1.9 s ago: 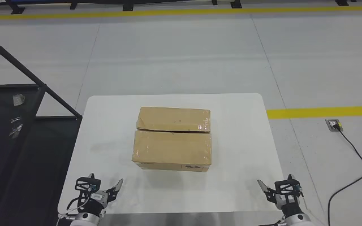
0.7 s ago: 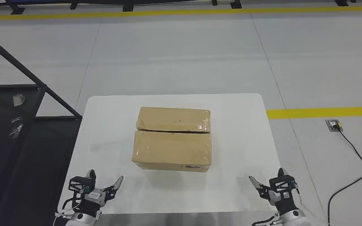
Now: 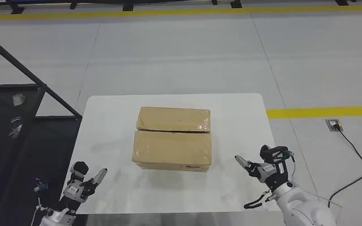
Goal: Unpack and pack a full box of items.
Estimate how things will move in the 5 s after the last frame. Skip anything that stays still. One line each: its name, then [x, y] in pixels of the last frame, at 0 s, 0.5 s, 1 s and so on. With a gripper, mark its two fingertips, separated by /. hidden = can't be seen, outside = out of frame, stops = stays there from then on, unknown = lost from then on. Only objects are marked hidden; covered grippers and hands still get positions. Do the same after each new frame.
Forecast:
brown cardboard box: [172, 139] [172, 139] [172, 139] [172, 139] [172, 141] [171, 151] [172, 151] [172, 148] [172, 146] [173, 143] [173, 140]
robot's left gripper: [80, 163]/[107, 171] [99, 151]/[116, 160] [109, 144]/[118, 152] [108, 147]/[116, 153] [109, 148]/[112, 158] [132, 167]/[136, 179] [136, 168]/[140, 181] [140, 169]/[144, 183] [137, 170]/[142, 183] [135, 173]/[140, 188] [137, 176]/[143, 192]
robot's right gripper: [234, 158]/[264, 148] [219, 155]/[233, 143] [220, 137]/[218, 135] [217, 136]/[210, 134] [218, 172]/[206, 163] [214, 169]/[202, 163] [232, 131]/[209, 139] [204, 125]/[196, 145] [201, 97]/[195, 116] [195, 80]/[199, 95] [188, 83]/[193, 96]

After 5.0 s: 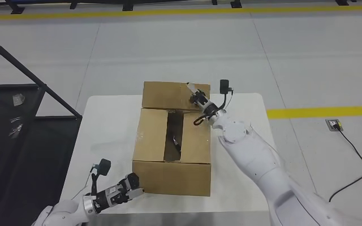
robot's left gripper: [137, 176]/[143, 192] [113, 163]/[114, 178] [108, 165]/[110, 178] [118, 154]/[139, 165] [122, 154]/[138, 167] [122, 154]/[138, 167] [118, 155]/[130, 168] [113, 158]/[120, 170] [111, 158]/[111, 171] [114, 157]/[119, 168] [119, 158]/[135, 170]
robot's right gripper: [188, 83]/[193, 96] [162, 117]/[172, 129] [161, 110]/[163, 129] [152, 102]/[152, 121] [154, 109]/[160, 121] [154, 109]/[160, 121] [150, 114]/[160, 123] [149, 114]/[163, 123] [160, 120]/[174, 129] [152, 125]/[164, 138] [133, 115]/[144, 127]

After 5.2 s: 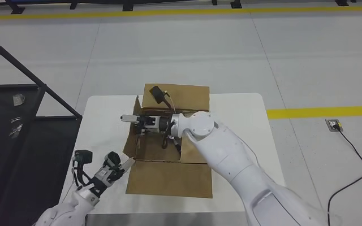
robot's left gripper: [115, 154]/[134, 160] [98, 155]/[115, 151] [93, 159]/[108, 152] [90, 156]/[103, 151] [99, 147]/[109, 153] [132, 148]/[134, 163] [155, 148]/[160, 161] [173, 143]/[186, 145] [176, 142]/[190, 139] [185, 143]/[199, 142] [189, 136]/[198, 134]
robot's right gripper: [122, 117]/[135, 126] [114, 120]/[129, 127] [128, 110]/[137, 116] [130, 112]/[139, 117] [149, 117]/[153, 110] [184, 120]/[183, 110] [199, 120]/[198, 110] [224, 101]/[218, 99] [240, 107]/[233, 103] [242, 109]/[234, 104] [244, 107]/[235, 102]

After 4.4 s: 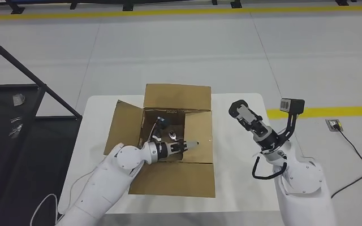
brown cardboard box: [168, 141] [170, 140] [173, 139] [174, 138] [175, 137] stops
robot's left gripper: [185, 144]/[198, 143] [187, 137]/[196, 135] [206, 131]/[216, 129] [223, 136]/[241, 132] [224, 138]/[247, 135] [222, 129]/[242, 124] [211, 109]/[219, 102] [117, 110]/[115, 114] [85, 154]/[94, 152] [106, 158]/[125, 155] [106, 156]/[128, 153]
robot's right gripper: [241, 109]/[233, 104] [242, 108]/[234, 103] [265, 107]/[254, 101] [290, 113]/[275, 108] [297, 118]/[281, 113] [283, 112]/[269, 108] [271, 98]/[260, 98] [214, 87]/[224, 89] [208, 91]/[220, 90] [188, 106]/[208, 96] [172, 118]/[197, 103]

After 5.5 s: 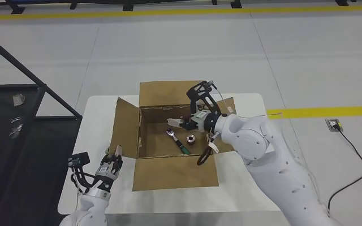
brown cardboard box: [175, 135] [168, 134] stops
chrome socket: [191, 140] [185, 140] hidden hidden hidden hidden hidden hidden hidden hidden [248, 138]
robot's left gripper: [117, 145]/[121, 144] [111, 138]/[111, 138] [111, 134]/[112, 134] [90, 150]/[107, 151] [71, 159]/[77, 162] [78, 158]/[84, 164] [78, 157]/[85, 162] [84, 154]/[91, 158] [91, 147]/[98, 153] [89, 146]/[95, 150] [89, 146]/[95, 150]
robot's right gripper: [166, 123]/[192, 105] [161, 133]/[186, 111] [160, 147]/[181, 120] [162, 143]/[184, 120] [169, 148]/[191, 128] [172, 146]/[194, 132] [178, 140]/[184, 137] [166, 128]/[171, 124] [160, 119]/[165, 115] [203, 125]/[210, 121] [248, 131]/[255, 130]

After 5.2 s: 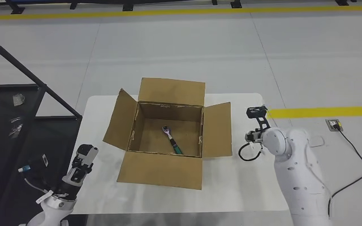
brown cardboard box: [167, 133] [167, 133] [167, 133] [167, 133] [167, 133] [167, 133] [167, 133] [167, 133] [165, 137] [166, 143] [167, 147]
green-handled ratchet wrench: [173, 141] [173, 141] [173, 141] [173, 141] [173, 141] [173, 141] [173, 141] [172, 141] [171, 144] [172, 150] [173, 153]
robot's left gripper: [89, 146]/[95, 150] [89, 146]/[95, 150] [90, 147]/[97, 152] [71, 154]/[72, 157] [76, 154]/[77, 158] [116, 178]/[115, 180] [117, 180]/[115, 177] [128, 176]/[128, 174] [131, 187]/[131, 187] [132, 197]/[132, 197] [136, 206]/[135, 206]
robot's right gripper: [247, 135]/[253, 135] [244, 141]/[251, 140] [222, 114]/[256, 101] [160, 116]/[185, 88] [155, 148]/[178, 128] [153, 147]/[178, 130] [148, 143]/[174, 129] [152, 143]/[178, 131] [155, 149]/[180, 134] [156, 155]/[182, 140] [162, 155]/[180, 145]

